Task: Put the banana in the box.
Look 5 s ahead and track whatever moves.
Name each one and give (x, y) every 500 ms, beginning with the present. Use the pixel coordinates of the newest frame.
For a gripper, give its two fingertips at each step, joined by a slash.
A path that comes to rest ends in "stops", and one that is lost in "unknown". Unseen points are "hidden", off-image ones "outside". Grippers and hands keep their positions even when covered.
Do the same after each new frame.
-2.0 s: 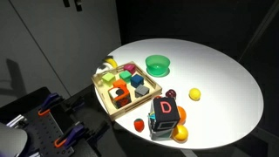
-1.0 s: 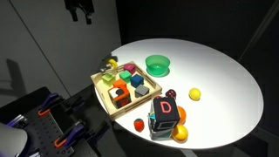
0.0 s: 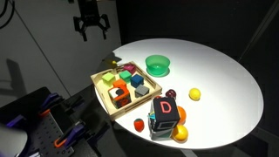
gripper: (105, 40)/(87, 42) (109, 42)/(91, 45) (109, 43)/(91, 45) (114, 47)/(97, 50) (119, 48)/(105, 53) (121, 50)/(110, 55) (121, 54)/(110, 60) (121, 57)/(110, 62) (120, 59)/(109, 64) (120, 61)/(109, 65) (119, 64)/(112, 66)

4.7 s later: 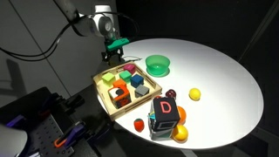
yellow banana: (112, 62) (114, 62) (115, 59) (115, 56) (114, 52) (113, 50) (114, 52) (117, 58) (118, 65) (116, 72) (116, 73)
gripper: (120, 62)/(110, 66) (118, 64)/(114, 66) (119, 61)/(114, 62) (118, 56)/(113, 57) (118, 52)/(113, 54) (117, 51)/(112, 52) (119, 52)/(113, 53) (123, 58)/(117, 58) (123, 65)/(118, 64) (123, 72)/(116, 69) (129, 66)/(116, 62)

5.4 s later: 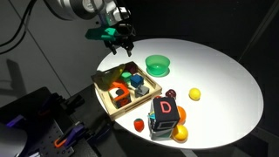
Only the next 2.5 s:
gripper: (129, 56)/(116, 54) (121, 51)/(107, 49) (108, 41)/(95, 38) (96, 40)/(82, 36) (88, 32)/(72, 28) (82, 20)/(67, 17)

